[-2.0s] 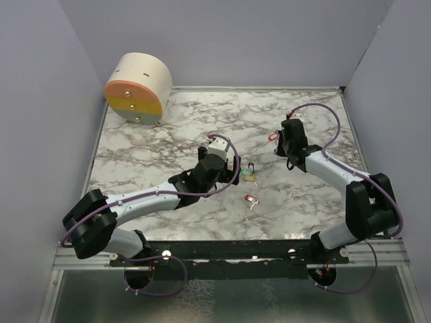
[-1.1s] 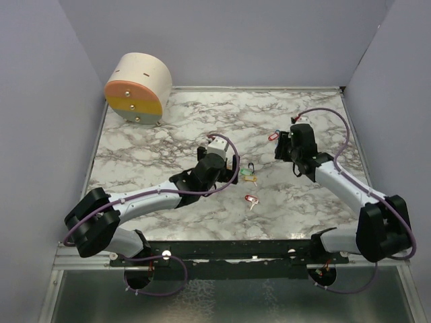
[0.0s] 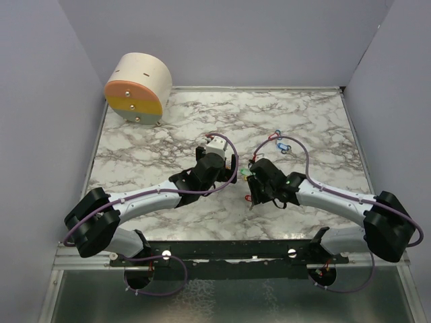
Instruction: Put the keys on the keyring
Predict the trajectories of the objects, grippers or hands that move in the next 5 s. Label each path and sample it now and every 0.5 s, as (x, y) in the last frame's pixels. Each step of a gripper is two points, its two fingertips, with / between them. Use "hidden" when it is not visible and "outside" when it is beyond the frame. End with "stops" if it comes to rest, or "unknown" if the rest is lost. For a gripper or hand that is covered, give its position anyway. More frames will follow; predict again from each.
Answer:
robot's right gripper: (252, 198)/(261, 195) (255, 201)/(261, 199) (256, 201)/(260, 199) (256, 201)/(262, 199) (255, 202)/(263, 199) (257, 201)/(261, 200) (259, 200)/(260, 200) (255, 192)/(262, 191) (254, 192)/(265, 190) (258, 191)/(265, 190) (258, 191)/(264, 191)

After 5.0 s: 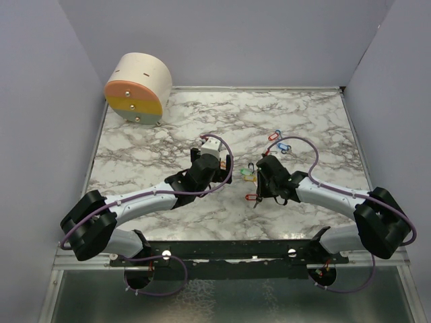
key with red tag: (253, 199) (253, 199) (253, 199) (254, 198) (258, 193) (260, 185) (261, 182) stops
robot's left gripper: (208, 162)/(231, 167) (208, 162)/(231, 168) (208, 162)/(231, 167) (207, 162)/(230, 167) (207, 162)/(230, 167) (198, 157)/(221, 160) (191, 163)/(213, 163) (201, 152)/(222, 152) (201, 152)/(221, 150) (199, 154)/(219, 153) (199, 154)/(217, 153)
robot's right gripper: (258, 191)/(264, 191) (259, 192)/(263, 192) (259, 192)/(262, 192) (260, 192)/(261, 192) (260, 183)/(262, 183) (262, 178)/(263, 178) stops

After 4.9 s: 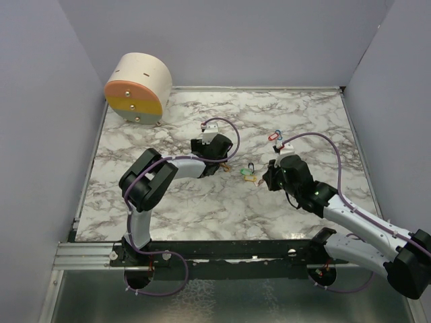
robot's left gripper: (199, 154)/(218, 153) (198, 155)/(215, 154) (202, 153)/(216, 153) (206, 152)/(216, 153) (209, 152)/(214, 152) (211, 152)/(212, 152) (212, 154)/(212, 154) (208, 153)/(216, 154) (205, 151)/(219, 153) stops

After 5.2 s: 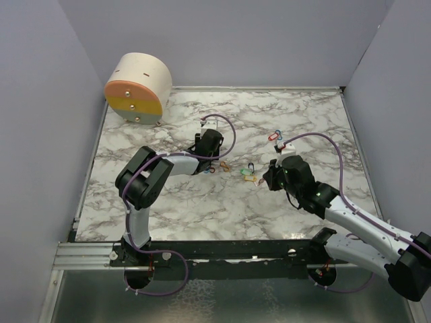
red carabiner clip: hidden hidden hidden hidden hidden hidden hidden (222, 149) hidden hidden (253, 166)
robot's left gripper: (204, 150)/(213, 150) (206, 150)/(209, 151) (206, 151)/(211, 151) (205, 151)/(213, 152) (207, 152)/(209, 152) (207, 152)/(209, 152) (208, 157)/(210, 157) (217, 155)/(220, 156) (233, 167)/(235, 168) (242, 170)/(244, 171) (251, 171)/(253, 172)

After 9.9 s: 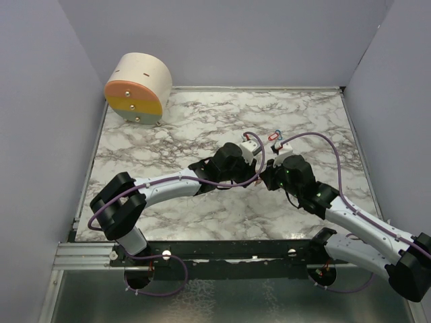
key with red tag: (259, 181) (259, 180) (259, 180) (262, 180) (263, 174) (267, 156) hidden hidden hidden (266, 148) (266, 148)
red carabiner clip: hidden hidden (259, 178) (261, 179) (262, 174) (267, 150) (269, 140) stops
robot's left gripper: (256, 176)/(258, 178) (255, 177)/(257, 179) (254, 178)/(257, 180) (250, 174)/(260, 183) (227, 164)/(246, 174) (218, 164)/(239, 173) (215, 163)/(236, 171) (212, 161)/(234, 169) (205, 160)/(227, 165) (190, 164)/(213, 165) (187, 167)/(209, 166)
robot's right gripper: (260, 174)/(261, 174) (261, 173)/(262, 173) (262, 173)/(263, 173) (262, 173)/(263, 172) (265, 167)/(266, 167) (268, 148)/(270, 148) (275, 140)/(276, 140) (272, 135)/(278, 136) (263, 150)/(270, 149) (251, 169)/(261, 166) (254, 174)/(263, 171)

